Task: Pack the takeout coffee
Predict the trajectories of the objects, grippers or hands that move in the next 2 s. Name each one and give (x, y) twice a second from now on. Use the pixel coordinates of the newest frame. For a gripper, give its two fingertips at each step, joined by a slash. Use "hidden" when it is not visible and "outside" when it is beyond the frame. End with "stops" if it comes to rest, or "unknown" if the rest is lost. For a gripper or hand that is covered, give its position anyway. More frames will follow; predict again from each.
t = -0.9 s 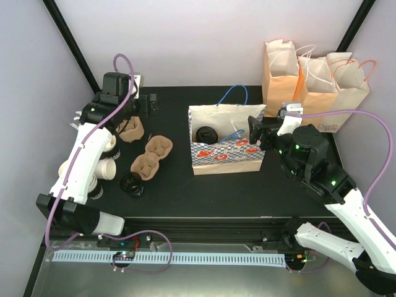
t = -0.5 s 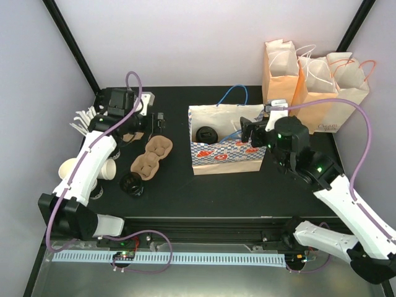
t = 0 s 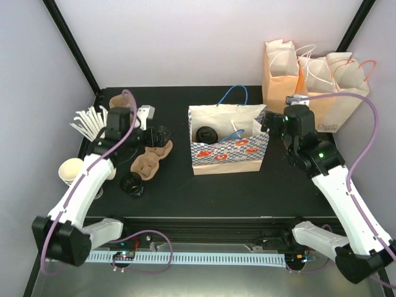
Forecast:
black-lidded coffee cup: (207, 137) (207, 137) (199, 143) stops
robot's left gripper: (155, 130)/(173, 132) (139, 140)/(161, 141) (124, 140)/(148, 139) (122, 137)/(147, 137) (119, 138)/(144, 138)
robot's right gripper: (267, 113)/(295, 117) (266, 136)/(292, 138) (290, 138)/(316, 146) (278, 141)/(302, 146) (276, 136)/(299, 138)

